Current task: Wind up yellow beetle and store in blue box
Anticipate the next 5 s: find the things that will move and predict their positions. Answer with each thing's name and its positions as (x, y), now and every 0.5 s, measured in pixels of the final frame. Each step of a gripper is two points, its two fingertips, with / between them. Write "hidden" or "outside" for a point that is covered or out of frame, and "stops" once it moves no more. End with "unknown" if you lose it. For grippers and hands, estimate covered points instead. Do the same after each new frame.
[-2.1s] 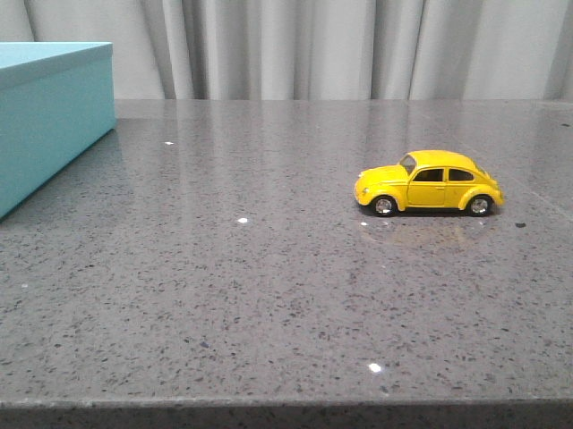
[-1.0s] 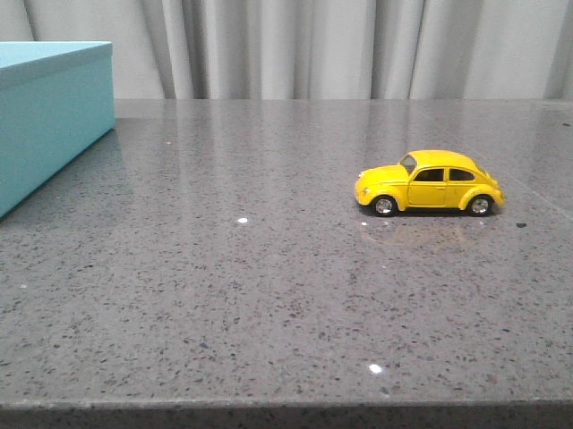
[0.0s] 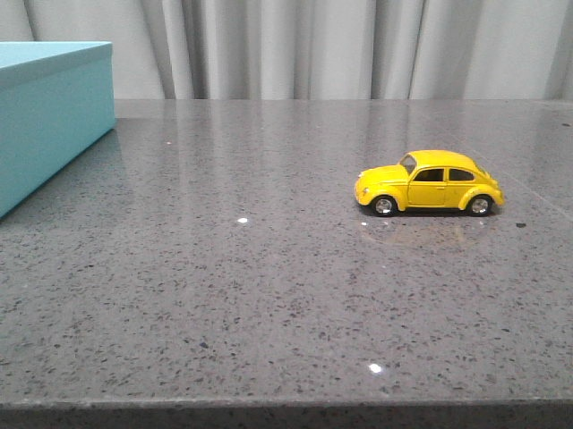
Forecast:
yellow toy beetle car: (429, 183) (429, 183) (429, 183) (429, 183) (429, 183) (430, 183) (433, 183) (487, 183) (535, 181) (444, 179) (164, 179)
robot's right gripper: outside outside outside (465, 31)/(514, 41) (396, 102)/(457, 116) (390, 115)/(444, 125) (390, 145)/(447, 154) (454, 158)/(515, 158) (552, 149)/outside (569, 26)/outside outside

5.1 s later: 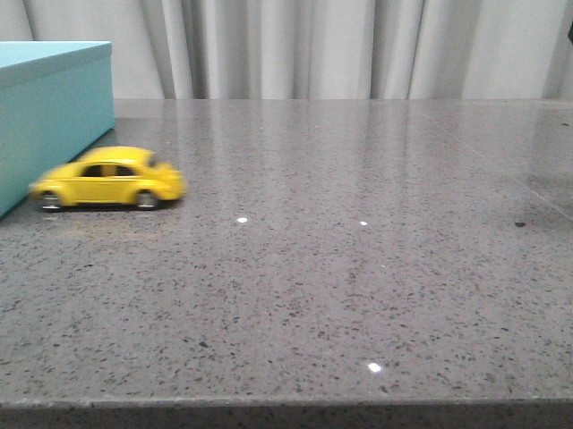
yellow toy beetle car: (107, 179) (103, 179) (99, 179) (99, 179) (99, 179) (107, 156) (135, 63) hidden hidden hidden hidden
robot's left gripper: outside outside outside (102, 55)/(107, 81) (117, 116)/(121, 140) (118, 127)/(120, 141) outside outside outside outside outside
robot's right gripper: outside outside outside/(567, 6) outside/(567, 6) outside/(564, 4) outside/(564, 4) outside/(564, 4) outside/(561, 1) stops

